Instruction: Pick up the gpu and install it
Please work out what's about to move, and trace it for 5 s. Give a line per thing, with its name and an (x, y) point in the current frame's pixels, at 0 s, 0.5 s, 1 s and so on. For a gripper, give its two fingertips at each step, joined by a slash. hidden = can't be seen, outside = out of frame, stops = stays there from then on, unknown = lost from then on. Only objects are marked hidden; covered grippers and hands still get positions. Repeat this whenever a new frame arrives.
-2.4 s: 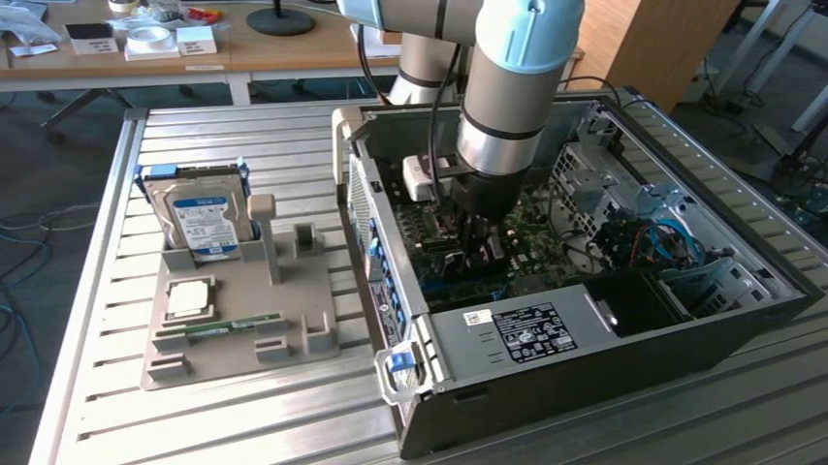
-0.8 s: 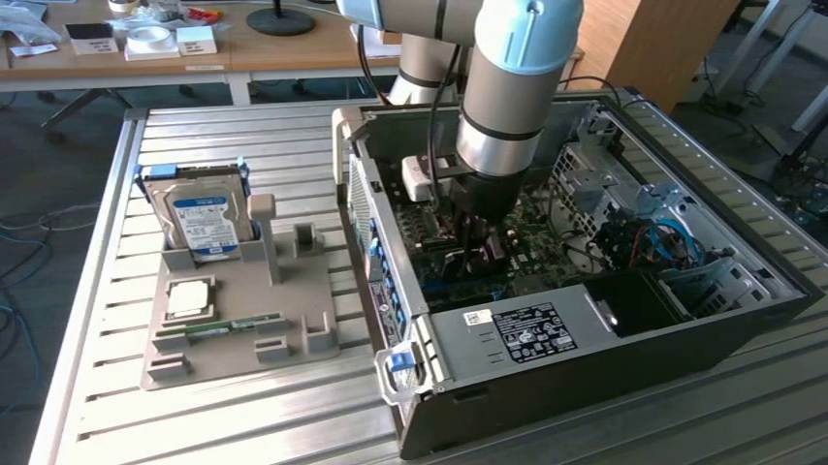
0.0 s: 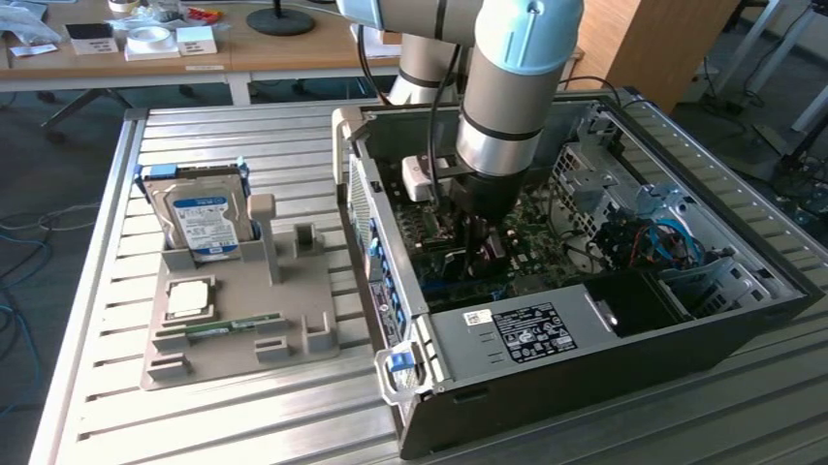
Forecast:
gripper: (459, 253)/(470, 279) (460, 248)/(471, 274) (463, 240)/(474, 266) (465, 231)/(477, 257) (468, 222)/(480, 248) (470, 213)/(482, 239) (472, 206)/(485, 232) stops

